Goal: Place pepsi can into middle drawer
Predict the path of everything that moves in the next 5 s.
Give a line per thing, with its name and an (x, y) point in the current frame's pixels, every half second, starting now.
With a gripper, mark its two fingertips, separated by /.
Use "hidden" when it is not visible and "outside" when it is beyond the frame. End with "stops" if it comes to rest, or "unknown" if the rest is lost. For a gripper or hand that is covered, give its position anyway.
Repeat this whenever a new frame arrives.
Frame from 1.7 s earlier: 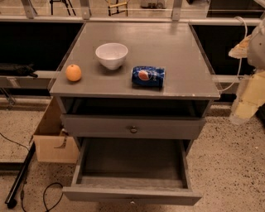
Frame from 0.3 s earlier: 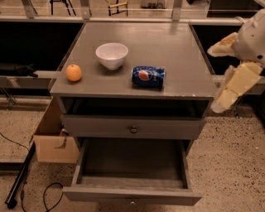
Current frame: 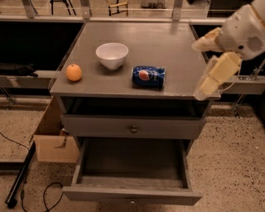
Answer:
robot gripper: (198, 96)/(193, 46) (201, 100)/(198, 49) (196, 94)/(198, 47) (186, 84)/(197, 43) (173, 82)/(187, 46) (161, 85)/(175, 52) (155, 88)/(168, 58) (153, 86)/(164, 58) (151, 84)/(160, 61) (150, 82)/(157, 64) (151, 79)/(155, 66)

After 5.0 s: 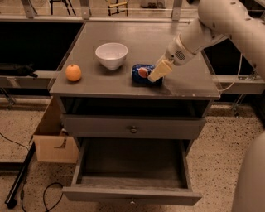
blue pepsi can: (147, 75) (147, 75) (152, 72) (163, 70) (188, 80) (183, 82) (182, 93) (187, 113) (196, 140) (194, 147) (189, 157)
robot gripper: (151, 79)/(155, 66) (150, 79)/(155, 66) (155, 76)/(160, 63) (166, 74)/(171, 60) (191, 85)/(197, 70) (185, 87)/(191, 72) (185, 99)/(191, 85) (190, 119)/(196, 105) (199, 146)/(205, 132) (197, 154)/(203, 139) (191, 165)/(198, 149)

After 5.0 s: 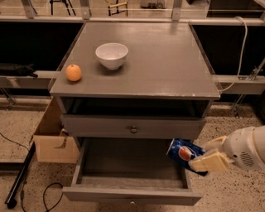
blue pepsi can: (189, 157) (172, 159) (161, 159) (156, 160) (153, 162) (150, 164) (147, 166) (145, 166) (146, 164) (145, 163) (143, 164)
robot gripper: (191, 165)/(198, 149) (173, 165)/(179, 152) (163, 165)/(169, 153) (157, 165)/(163, 154) (154, 166)/(159, 157) (151, 168)/(156, 159) (148, 170)/(153, 161) (146, 170)/(151, 162) (147, 168)/(152, 161) (147, 166)/(151, 160) (145, 167)/(149, 161)

